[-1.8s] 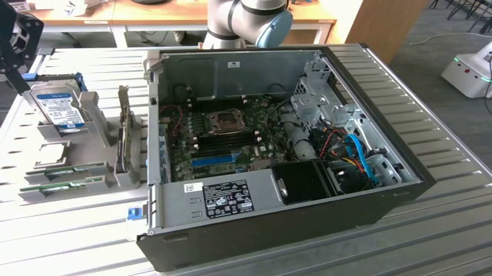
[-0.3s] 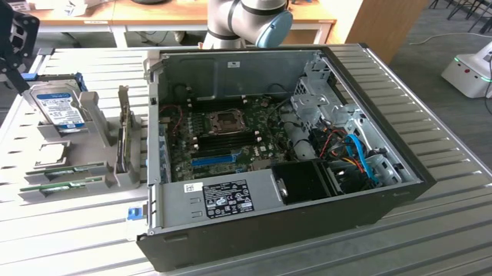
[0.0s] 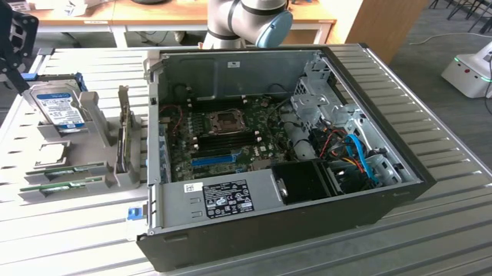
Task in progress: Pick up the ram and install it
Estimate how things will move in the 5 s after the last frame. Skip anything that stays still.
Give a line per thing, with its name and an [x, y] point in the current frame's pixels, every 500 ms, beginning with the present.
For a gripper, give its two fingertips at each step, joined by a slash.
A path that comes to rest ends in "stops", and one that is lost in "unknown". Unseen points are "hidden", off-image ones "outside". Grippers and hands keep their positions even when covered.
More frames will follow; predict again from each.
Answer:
black robot gripper: [25, 92]/[25, 74] [25, 92]/[23, 75] [25, 92]/[21, 76] [25, 92]/[18, 80] [24, 92]/[16, 83] [24, 92]/[13, 85] [23, 92]/[12, 86] stops

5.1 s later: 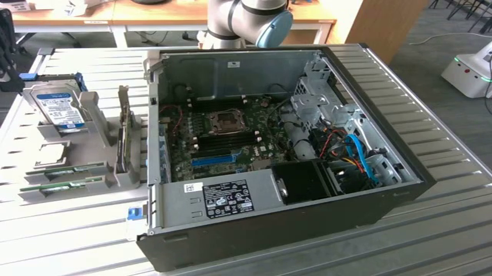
black robot gripper: [22, 91]/[9, 89] [22, 91]/[9, 89] [22, 91]/[9, 89] [22, 91]/[9, 89] [24, 91]/[11, 90] [25, 91]/[12, 91] [26, 92]/[13, 92] [26, 93]/[13, 93] [27, 94]/[14, 95] [29, 98]/[17, 99] [32, 102]/[19, 103]

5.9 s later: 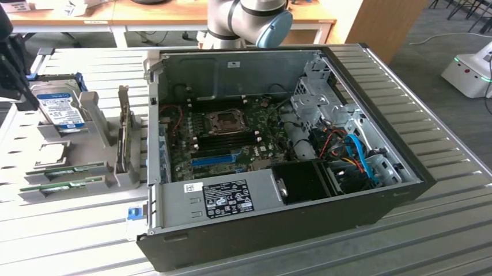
black robot gripper: [35, 109]/[23, 110] [38, 113]/[25, 113] [40, 117]/[28, 117] [42, 120]/[30, 121] [44, 123]/[32, 123] [45, 125]/[34, 126] [47, 128]/[35, 129] [48, 131]/[37, 132] [50, 134]/[39, 135] stops

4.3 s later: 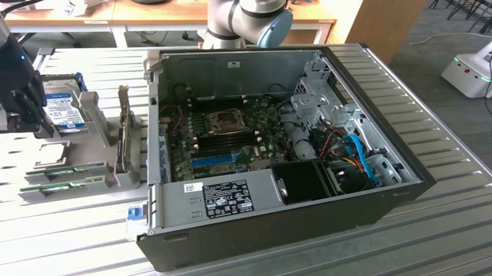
black robot gripper: [52, 136]/[40, 137] [52, 137]/[40, 138] [52, 138]/[41, 139] [52, 140]/[41, 140] [52, 141]/[41, 142] [52, 142]/[41, 143] [53, 144]/[42, 145] [56, 147]/[44, 148] [58, 150]/[46, 151] [60, 153]/[48, 154] [60, 154]/[48, 155]

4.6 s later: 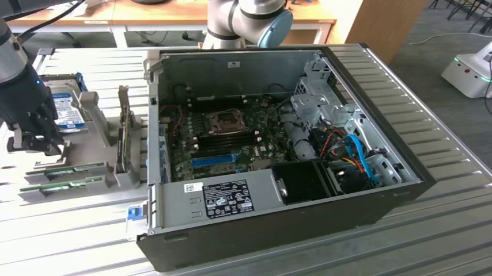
black robot gripper: [60, 153]/[48, 155] [60, 154]/[48, 155] [60, 156]/[48, 157] [59, 158]/[48, 159] [58, 162]/[46, 163] [57, 166]/[45, 167] [56, 170]/[45, 170] [56, 171]/[45, 172] [57, 172]/[46, 173] [59, 175]/[48, 177] [62, 178]/[51, 180]

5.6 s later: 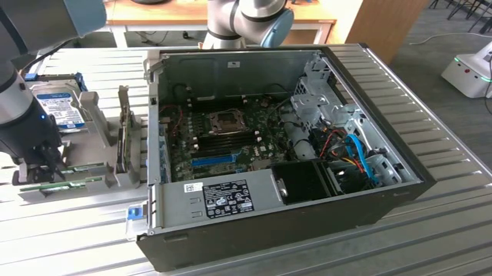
black robot gripper: [65, 182]/[54, 183] [68, 184]/[56, 185] [68, 185]/[57, 187] [68, 186]/[57, 188] [70, 187]/[58, 188] [72, 187]/[60, 188] [74, 185]/[62, 187] [76, 184]/[65, 186] [77, 184]/[66, 186] stops

